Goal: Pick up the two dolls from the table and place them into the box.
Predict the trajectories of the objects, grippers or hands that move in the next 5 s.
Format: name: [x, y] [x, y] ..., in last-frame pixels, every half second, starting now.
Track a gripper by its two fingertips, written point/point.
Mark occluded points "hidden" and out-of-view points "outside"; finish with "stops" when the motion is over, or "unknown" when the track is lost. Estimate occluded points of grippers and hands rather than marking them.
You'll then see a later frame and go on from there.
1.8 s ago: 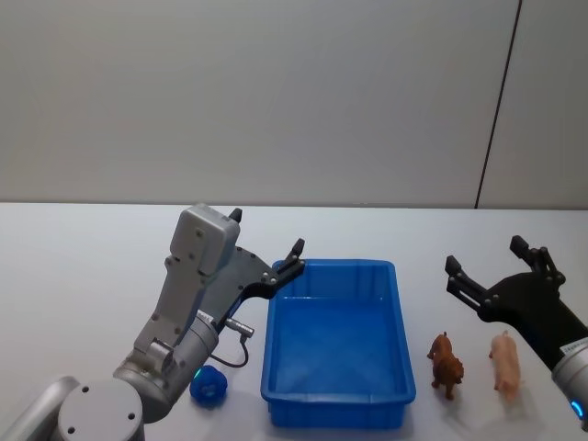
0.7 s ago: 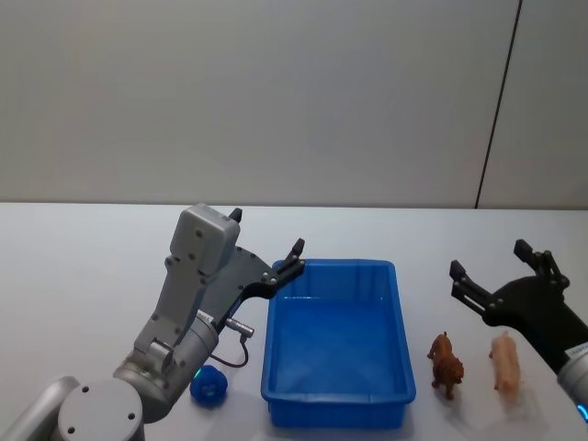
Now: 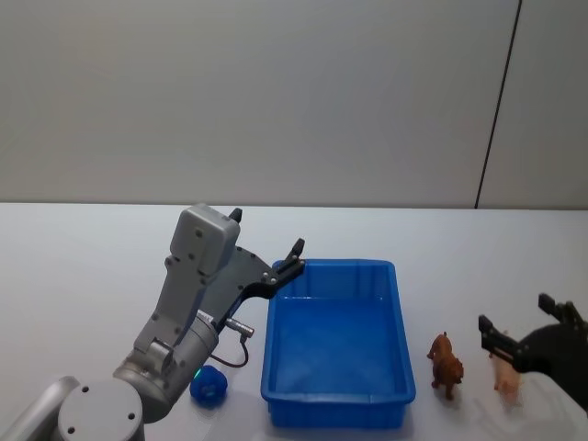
pink toy pig: [505, 366] [505, 366] [505, 366] [505, 366] [496, 341] [484, 309] [472, 278] [415, 281] [352, 333] [325, 363] [325, 363]
robot's right gripper: [481, 326]/[536, 304] [484, 356]/[538, 336] [479, 372]/[531, 354] [483, 380]/[531, 366] [494, 377]/[517, 371] [492, 345]/[511, 339] [463, 297]/[481, 289] [404, 294]/[421, 283] [360, 336]/[385, 315] [364, 338]/[409, 302] [411, 337]/[459, 305]

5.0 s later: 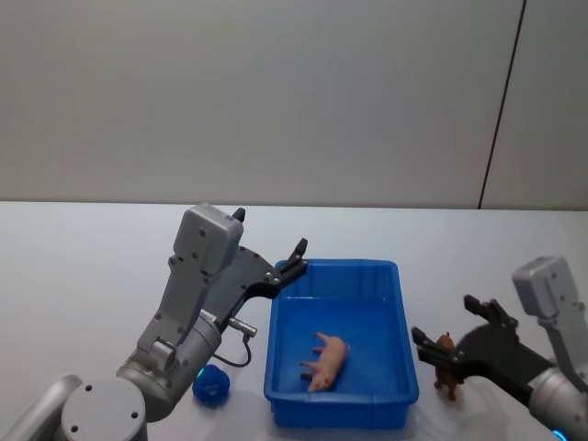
pink toy pig: [325, 363] [325, 363] [325, 363] [325, 363] [325, 363] [325, 363] [325, 363] [321, 363] [313, 363] [306, 364] [304, 364]
brown toy lion: [446, 365] [447, 364] [448, 362] [450, 360] [450, 336] [427, 285] [384, 323] [362, 353] [357, 362] [351, 370] [350, 372]
robot's left gripper: [238, 213]/[296, 242] [238, 213]/[296, 242] [238, 213]/[296, 242] [238, 213]/[296, 242] [238, 213]/[296, 242] [238, 213]/[296, 242] [238, 213]/[296, 242] [238, 213]/[296, 242] [238, 213]/[296, 242] [238, 214]/[296, 244] [215, 245]/[271, 279]
robot's right gripper: [411, 337]/[459, 305] [437, 364]/[484, 334] [437, 373]/[481, 346] [441, 376]/[466, 361] [444, 357]/[463, 345] [426, 303]/[447, 290] [379, 293]/[399, 277] [353, 322]/[389, 292] [384, 327]/[428, 290] [413, 333]/[457, 294] [422, 334]/[465, 295]

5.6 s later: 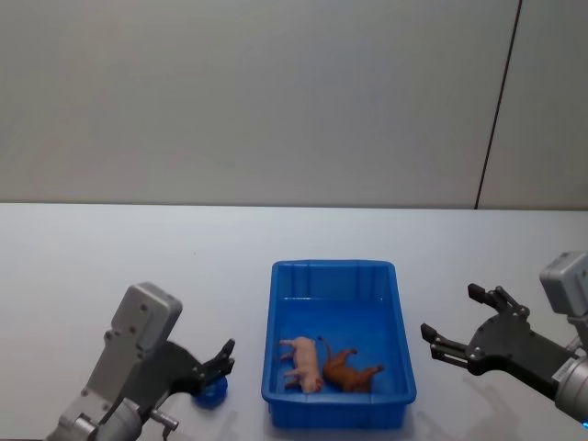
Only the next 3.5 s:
round blue toy: [209, 386] [209, 386] [209, 386] [206, 384] [199, 374] [198, 334] [243, 318] [299, 311]
robot's left gripper: [172, 310]/[227, 341] [173, 341]/[224, 370] [181, 358]/[227, 388] [184, 367]/[219, 393] [187, 367]/[203, 380] [182, 334]/[194, 343] [220, 269]/[228, 276] [290, 233]/[308, 250]

